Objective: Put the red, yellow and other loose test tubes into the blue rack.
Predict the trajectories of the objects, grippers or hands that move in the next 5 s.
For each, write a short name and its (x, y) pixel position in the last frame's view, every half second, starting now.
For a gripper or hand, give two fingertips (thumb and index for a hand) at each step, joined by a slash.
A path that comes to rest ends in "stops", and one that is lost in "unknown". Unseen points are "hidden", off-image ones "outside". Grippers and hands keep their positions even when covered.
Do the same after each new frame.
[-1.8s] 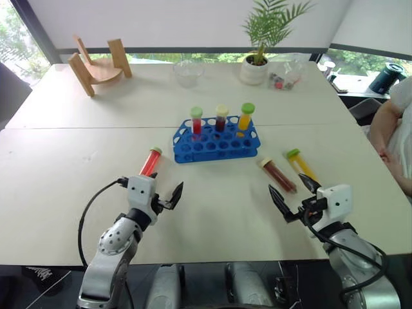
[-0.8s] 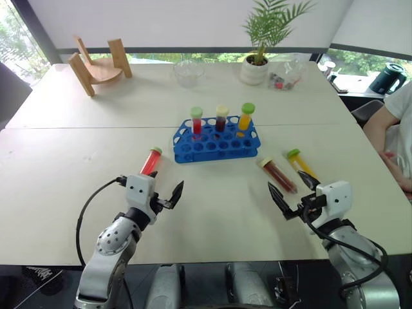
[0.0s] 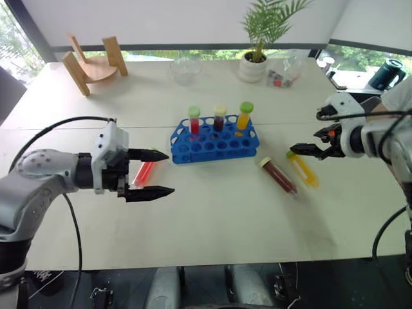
yellow test tube with green cap: (303, 169) (294, 141) (284, 113) (270, 103) (250, 119) (246, 125) (247, 132) stops
brown test tube with cream cap: (277, 175) (277, 175) (277, 175) (277, 175) (277, 175) (277, 175) (277, 175) (277, 175) (277, 175) (249, 164) (225, 144)
left gripper: (169, 157)/(175, 190) (165, 152)/(173, 184) (161, 146)/(171, 178) (159, 141)/(170, 172) (160, 137)/(172, 168) (162, 138)/(174, 169) (164, 138)/(177, 169) (172, 141)/(185, 172) (178, 144)/(191, 174) (174, 139)/(188, 169) (169, 136)/(182, 166)
right gripper: (290, 149)/(313, 135) (281, 127)/(299, 116) (272, 106)/(286, 97) (260, 98)/(273, 92) (244, 111)/(261, 109) (239, 118)/(255, 115) (233, 128)/(256, 118) (247, 156)/(269, 141) (261, 182)/(277, 167) (237, 169)/(251, 156) (215, 144)/(230, 136)

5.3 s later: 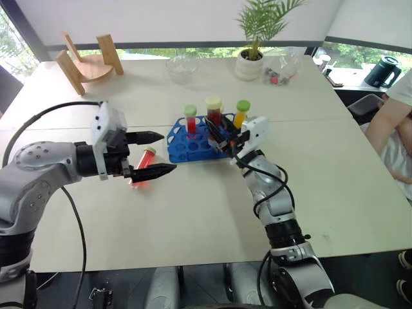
brown test tube with cream cap: (214, 122) (217, 125) (218, 127) (220, 130) (222, 134) (221, 136) (221, 137) (221, 137) (222, 137) stops
red test tube with green cap: (143, 169) (143, 169) (143, 169) (143, 169) (143, 169) (143, 169) (143, 169) (143, 168) (141, 149) (136, 102) (194, 121)
clear cup of red liquid: hidden hidden hidden hidden hidden (354, 82) (343, 87) (339, 89) hidden hidden hidden
left gripper: (164, 136)/(177, 166) (165, 139)/(178, 168) (165, 136)/(178, 166) (166, 136)/(179, 165) (164, 135)/(178, 163) (152, 132)/(171, 152) (137, 142)/(158, 152) (153, 155)/(160, 162) (147, 142)/(154, 147) (140, 97)/(147, 100) (187, 113)/(205, 120)
right gripper: (204, 117)/(222, 114) (209, 119)/(224, 116) (210, 120)/(226, 118) (208, 122)/(229, 119) (208, 131)/(233, 124) (218, 165)/(234, 142) (235, 178)/(239, 139) (233, 178)/(237, 137) (232, 177)/(238, 137) (234, 174)/(241, 135) (238, 171)/(250, 135)
human hand on the left: outside outside outside outside (400, 72)/(394, 66) (376, 79)/(364, 68) (351, 87)/(341, 77) (341, 90)/(335, 81) outside outside outside
human hand on the right: outside (402, 136)/(388, 138) (408, 133)/(400, 136) (405, 126)/(397, 128) (398, 118)/(389, 121) (389, 117)/(378, 122) (384, 116)/(373, 122) (382, 117)/(372, 123) (378, 119)/(368, 124) (373, 122)/(364, 126) (375, 123)/(366, 127)

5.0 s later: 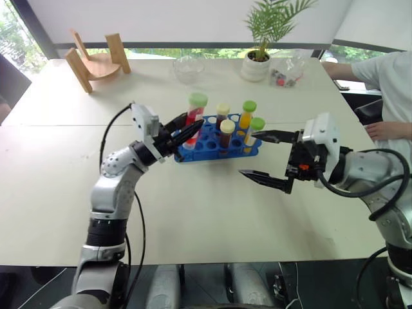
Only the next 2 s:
red test tube with green cap: (194, 121) (196, 125) (199, 129) (202, 129) (202, 129)
left gripper: (187, 113)/(205, 120) (191, 117)/(206, 123) (193, 122)/(208, 127) (196, 123)/(210, 127) (197, 124)/(211, 127)
human hand on the right: (375, 123)/(366, 127) (375, 123)/(366, 126) (376, 124)/(367, 127) (383, 134)/(374, 139) (389, 147)/(380, 151)

